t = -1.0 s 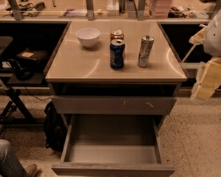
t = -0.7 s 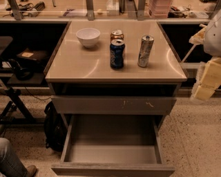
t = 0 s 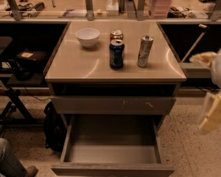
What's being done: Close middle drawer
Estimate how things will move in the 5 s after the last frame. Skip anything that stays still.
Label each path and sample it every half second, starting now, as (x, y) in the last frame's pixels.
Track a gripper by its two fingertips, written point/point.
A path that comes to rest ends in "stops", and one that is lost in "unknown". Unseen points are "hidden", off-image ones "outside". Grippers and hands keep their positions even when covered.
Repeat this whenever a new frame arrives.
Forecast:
robot gripper with yellow fingers: (191, 59)/(201, 131) (180, 89)/(182, 160) (174, 101)/(174, 168) (175, 115)/(173, 171) (180, 145)/(177, 175) (182, 165)/(180, 176) outside outside outside outside outside

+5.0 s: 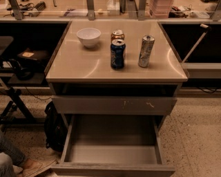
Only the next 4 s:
gray wooden drawer: (113, 145) (113, 143) (113, 140) (113, 138) (113, 134) (113, 129) (114, 121) (114, 118) (114, 115)
robot gripper with yellow fingers: outside outside (99, 167)/(95, 176) (100, 165)/(95, 176) (100, 160)/(95, 176) (98, 153)/(94, 176) (95, 141)/(93, 176) (98, 137)/(95, 172) (102, 132)/(97, 168)

